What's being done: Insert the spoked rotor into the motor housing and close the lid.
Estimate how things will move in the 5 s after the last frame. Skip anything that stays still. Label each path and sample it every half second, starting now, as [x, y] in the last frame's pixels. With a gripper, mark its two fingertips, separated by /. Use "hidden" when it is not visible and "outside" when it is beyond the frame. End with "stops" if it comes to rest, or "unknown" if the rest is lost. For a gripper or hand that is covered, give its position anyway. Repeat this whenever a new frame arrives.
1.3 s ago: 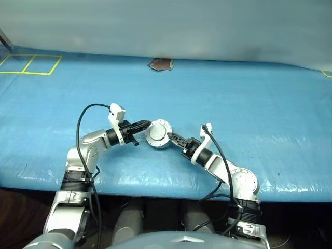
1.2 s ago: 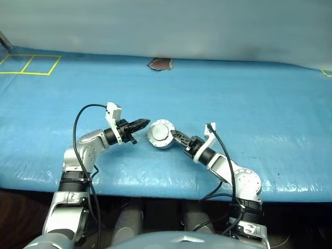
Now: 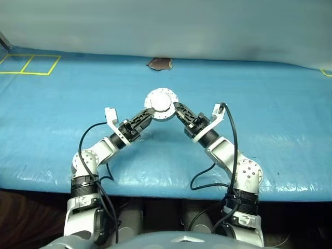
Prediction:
round silver motor housing: [161, 104] [157, 110] [158, 111] [142, 107] [114, 100] [107, 101] [109, 104] stops
left gripper: [154, 109]/[153, 115] [160, 107]/[157, 115] [162, 107]/[159, 115] [144, 102]/[143, 110] [118, 95]/[117, 102] [109, 95]/[107, 102] [104, 91]/[104, 99] [102, 89]/[102, 98] [98, 89]/[98, 98] [96, 87]/[96, 96] [118, 76]/[117, 85]
right gripper: [174, 102]/[175, 110] [169, 107]/[171, 115] [168, 109]/[170, 116] [175, 106]/[176, 113] [163, 128]/[173, 120] [154, 138]/[169, 123] [156, 135]/[171, 120] [157, 133]/[172, 120] [158, 132]/[174, 120] stops

